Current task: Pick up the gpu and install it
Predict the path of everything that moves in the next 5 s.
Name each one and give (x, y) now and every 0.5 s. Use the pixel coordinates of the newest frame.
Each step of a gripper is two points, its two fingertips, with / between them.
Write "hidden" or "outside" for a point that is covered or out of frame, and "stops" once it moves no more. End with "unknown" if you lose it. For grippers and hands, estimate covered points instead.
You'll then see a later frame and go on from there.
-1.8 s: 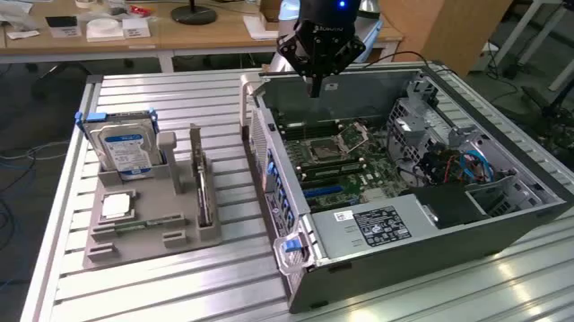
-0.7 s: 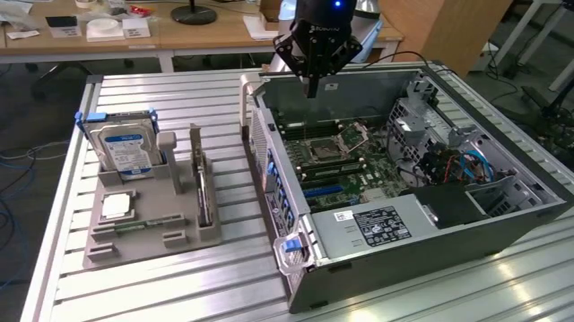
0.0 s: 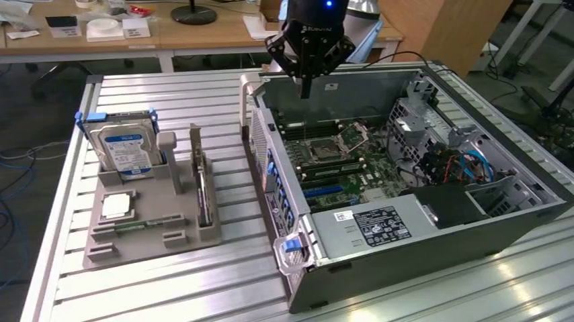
gripper: (302, 95)/(302, 95) (297, 95)/(297, 95) (293, 96)/(293, 96) (289, 96)/(288, 96) (285, 96)/(285, 96) (282, 97)/(281, 97) (278, 97)/(278, 97) (274, 98)/(274, 98) (271, 98)/(270, 98) (267, 98)/(266, 98) (263, 99)/(263, 99)

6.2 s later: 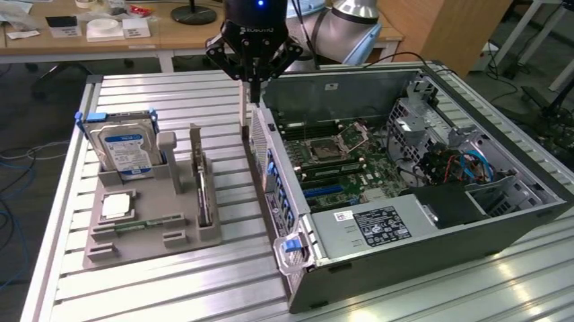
gripper: (253, 100)/(253, 100) (249, 100)/(249, 100) (245, 100)/(245, 100) (241, 101)/(241, 101) (237, 101)/(236, 101) (232, 102)/(232, 102) (228, 102)/(227, 102) (223, 102)/(223, 102) (219, 103)/(218, 103) (214, 103)/(214, 103) (209, 104)/(209, 104)

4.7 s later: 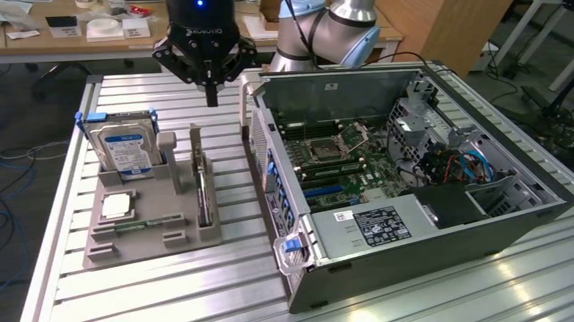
gripper: (212, 103)/(212, 103) (207, 104)/(206, 104) (202, 104)/(202, 104) (196, 105)/(196, 105) (190, 106)/(190, 106) (186, 107)/(186, 107) (186, 107)/(185, 107) (186, 107)/(185, 107) (186, 107)/(185, 107) (195, 106)/(176, 108) (201, 104)/(169, 107)

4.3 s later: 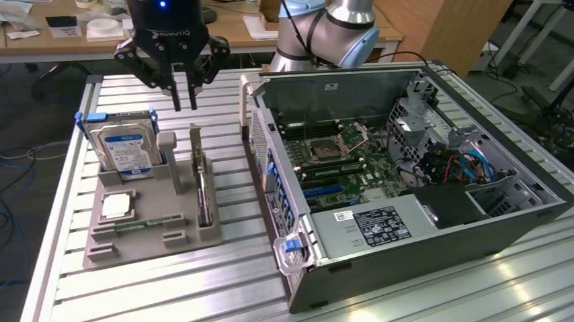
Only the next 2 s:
gripper: (191, 107)/(180, 108) (199, 105)/(172, 107) (205, 104)/(165, 107) (204, 108)/(163, 112) (204, 111)/(164, 114)

